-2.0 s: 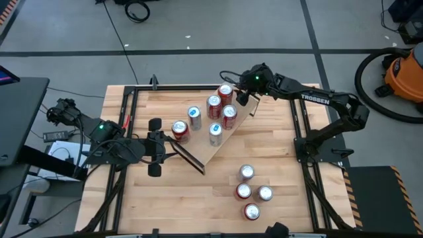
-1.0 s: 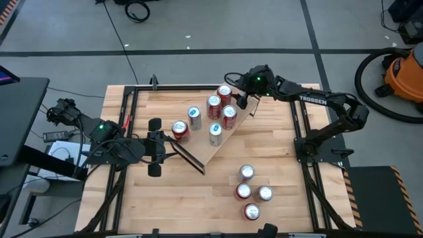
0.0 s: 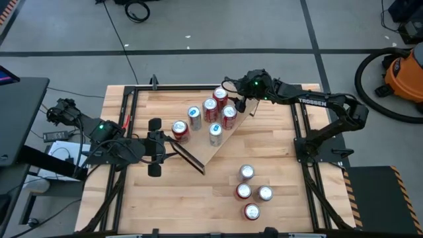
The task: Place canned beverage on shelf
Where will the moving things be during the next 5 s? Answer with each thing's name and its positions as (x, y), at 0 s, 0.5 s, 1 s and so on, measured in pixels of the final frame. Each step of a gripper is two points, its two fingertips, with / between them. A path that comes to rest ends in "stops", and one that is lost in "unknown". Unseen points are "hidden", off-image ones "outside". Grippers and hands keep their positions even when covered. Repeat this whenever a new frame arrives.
robot's left gripper: (179, 142)/(179, 153) (179, 142)/(179, 153) (180, 142)/(180, 153) (180, 144)/(180, 155) (180, 145)/(180, 156) (178, 149)/(178, 161) (180, 153)/(180, 164) (180, 155)/(180, 166) (180, 155)/(180, 166) (180, 155)/(179, 166) (185, 164)/(183, 176)
robot's right gripper: (228, 97)/(234, 84) (235, 103)/(241, 90) (235, 109)/(243, 97) (229, 113)/(238, 102) (231, 114)/(240, 103) (233, 134)/(241, 122) (224, 144)/(233, 132) (220, 141)/(229, 130) (218, 138)/(227, 127) (221, 141)/(230, 128) (233, 155)/(239, 141)

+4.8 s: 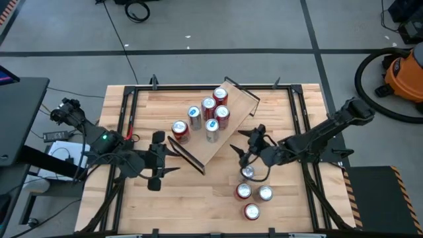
slim silver can: (245, 173) hidden hidden hidden hidden hidden (243, 104) (236, 94) (229, 83) stops
robot's left gripper: (182, 156)/(181, 168) (191, 173)/(189, 184) (191, 177)/(189, 188) (192, 176)/(190, 187) (196, 167)/(194, 178) (201, 175)/(197, 185) (182, 166)/(179, 176) (173, 154)/(170, 165) stops
robot's right gripper: (230, 144)/(238, 131) (236, 170)/(239, 154) (240, 177)/(244, 159) (244, 177)/(249, 161) (248, 167)/(252, 153) (252, 141)/(257, 126) (241, 106)/(248, 92) (231, 89)/(236, 77) (226, 87)/(230, 75) stops

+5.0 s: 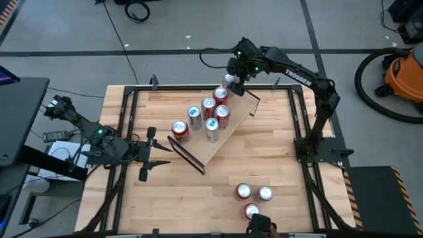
robot's right gripper: (228, 89)/(232, 75) (232, 96)/(236, 82) (239, 101)/(244, 87) (242, 130)/(246, 115) (239, 173)/(239, 156) (233, 200)/(230, 182) (238, 203)/(234, 184) (241, 202)/(237, 182) (236, 190)/(236, 176) (229, 180)/(234, 166) (226, 183)/(233, 168)

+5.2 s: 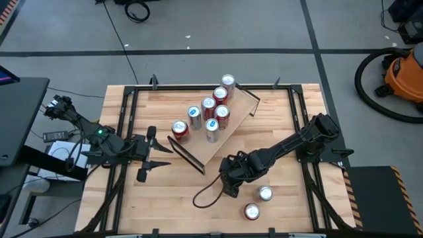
red soda can: hidden hidden hidden hidden hidden (217, 167) (211, 154) (207, 149) stops
robot's left gripper: (174, 153)/(172, 164) (174, 153)/(172, 164) (174, 153)/(172, 164) (170, 160)/(167, 172) (170, 161)/(167, 172) (169, 161)/(166, 171) (167, 156)/(164, 167) stops
robot's right gripper: (226, 185)/(232, 169) (233, 190)/(229, 173) (233, 189)/(229, 174) (224, 186)/(227, 172) (220, 177)/(227, 163) (218, 175)/(226, 160) (209, 159)/(216, 144) (208, 154)/(215, 139) stops

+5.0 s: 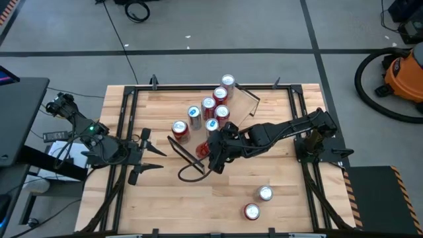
robot's right gripper: (207, 154)/(213, 140) (208, 154)/(215, 139) (206, 155)/(212, 140) (205, 154)/(212, 138) (208, 152)/(215, 136) (206, 153)/(212, 138) (205, 153)/(211, 138) (202, 152)/(209, 136) (201, 150)/(208, 134) (197, 149)/(203, 132) (213, 159)/(216, 140)

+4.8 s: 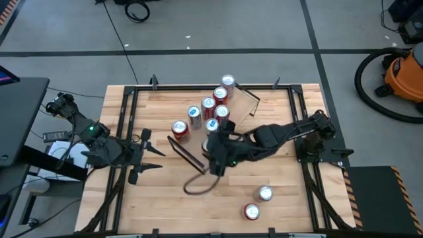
robot's left gripper: (166, 156)/(163, 167) (166, 156)/(163, 167) (176, 159)/(174, 171) (179, 165)/(176, 177) (178, 166)/(175, 178) (174, 169)/(171, 181) (176, 167)/(173, 179) (180, 165)/(178, 176) (190, 151)/(190, 162) (190, 145)/(190, 155) (188, 145)/(188, 156)
robot's right gripper: (203, 154)/(208, 135) (219, 162)/(224, 144) (225, 163)/(230, 145) (222, 169)/(229, 154) (218, 166)/(223, 153) (219, 161)/(224, 149) (217, 149)/(224, 138) (218, 157)/(224, 145) (214, 163)/(219, 150) (213, 160)/(217, 147) (209, 160)/(212, 147)

